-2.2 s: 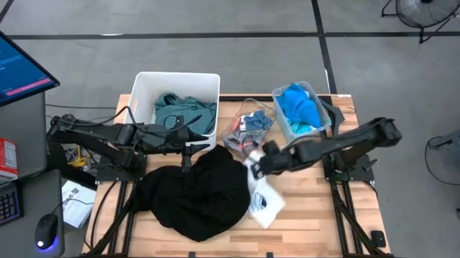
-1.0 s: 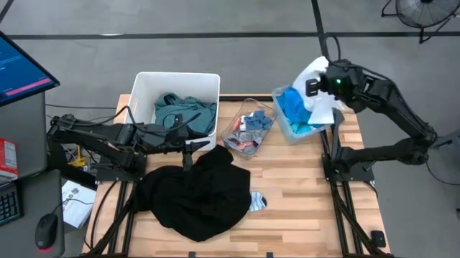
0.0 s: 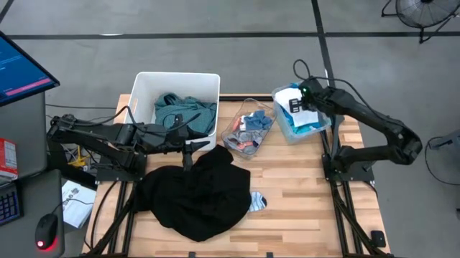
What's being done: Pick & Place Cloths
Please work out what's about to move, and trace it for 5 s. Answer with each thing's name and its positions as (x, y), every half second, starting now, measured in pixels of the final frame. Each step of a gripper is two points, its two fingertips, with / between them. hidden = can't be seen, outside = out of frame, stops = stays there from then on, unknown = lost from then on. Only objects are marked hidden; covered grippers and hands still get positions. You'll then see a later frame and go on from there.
robot's right gripper: (305, 101)/(305, 101) (297, 110)/(297, 110) (297, 106)/(300, 103) (293, 102)/(294, 97) (289, 117)/(289, 117) (287, 116)/(287, 116) (283, 119)/(283, 119) (288, 111)/(289, 110) (297, 99)/(298, 96) (302, 112)/(302, 112) (301, 113)/(301, 112)

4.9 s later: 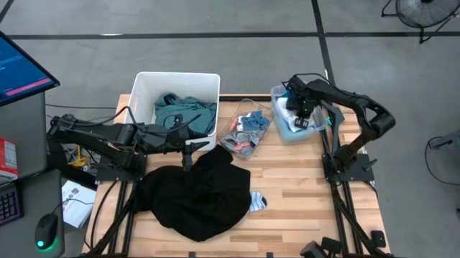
black garment: (197, 195) (197, 195) (197, 195) (197, 195) (197, 195) (196, 196) (196, 164) (151, 106) (113, 79) (101, 73) (88, 68)
robot's left gripper: (208, 136)/(209, 142) (208, 136)/(209, 142) (208, 137)/(209, 142) (200, 181)/(197, 191) (212, 183)/(210, 198) (208, 188)/(208, 191) (199, 161)/(199, 161) (91, 45)/(92, 45) outside outside outside
robot's right gripper: (302, 116)/(302, 116) (302, 101)/(303, 98) (286, 148)/(286, 144) (281, 190)/(283, 179) (278, 211)/(281, 199) (274, 214)/(277, 203) (273, 213)/(275, 207) (271, 210)/(273, 204) (271, 210)/(273, 204) (272, 210)/(273, 204) (270, 207)/(271, 201)

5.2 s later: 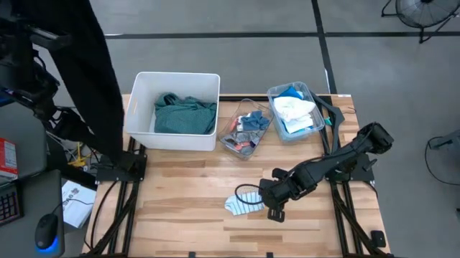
black garment: (83, 66) (147, 66) (189, 64) (180, 90) (180, 113) stops
robot's left gripper: outside outside (182, 14)/(183, 14) (168, 56)/(168, 56) (175, 100)/(176, 100) (178, 104)/(183, 108) (169, 97)/(180, 102) (189, 118)/(190, 128) (210, 153)/(209, 167) (240, 179)/(239, 193) (239, 200)/(237, 213)
robot's right gripper: (268, 204)/(269, 198) (266, 199)/(267, 193) (266, 199)/(267, 193) (264, 197)/(266, 191) (264, 197)/(266, 191) (261, 194)/(263, 187) (261, 197)/(264, 187) (261, 197)/(265, 188) (260, 208)/(263, 198) (272, 223)/(276, 214) (275, 231)/(279, 222)

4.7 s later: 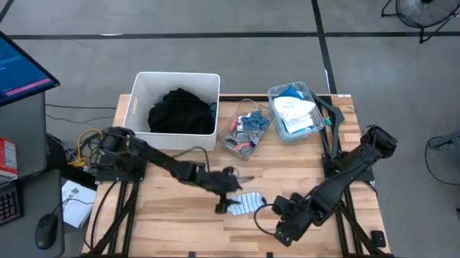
light blue striped sock: (246, 204) (246, 204) (245, 204) (246, 158) (247, 124) (245, 123) (240, 134) (237, 138) stops
robot's left gripper: (243, 191)/(241, 204) (239, 200)/(237, 212) (235, 205)/(235, 206) (241, 165)/(241, 165) (240, 116)/(240, 116) (243, 121)/(243, 122) (240, 119)/(244, 127) (186, 94)/(186, 95) (163, 121)/(163, 121) (181, 146)/(181, 146) (182, 155)/(182, 155)
robot's right gripper: (276, 228)/(280, 219) (273, 231)/(277, 223) (271, 230)/(275, 223) (267, 224)/(271, 217) (266, 223)/(271, 216) (266, 223)/(271, 216) (266, 223)/(270, 216) (249, 202)/(251, 195) (287, 133)/(287, 133) (301, 132)/(301, 132) (310, 126)/(310, 126)

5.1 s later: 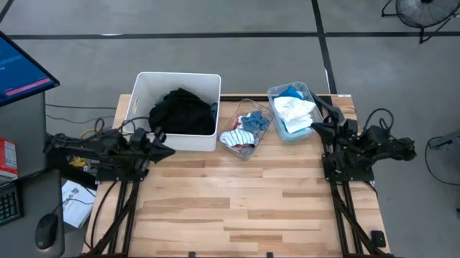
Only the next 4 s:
robot's left gripper: (176, 153)/(176, 153) (176, 158)/(176, 158) (176, 165)/(176, 165) stops
robot's right gripper: (312, 124)/(312, 124) (305, 129)/(305, 129) (293, 145)/(293, 145) (290, 152)/(290, 152) stops

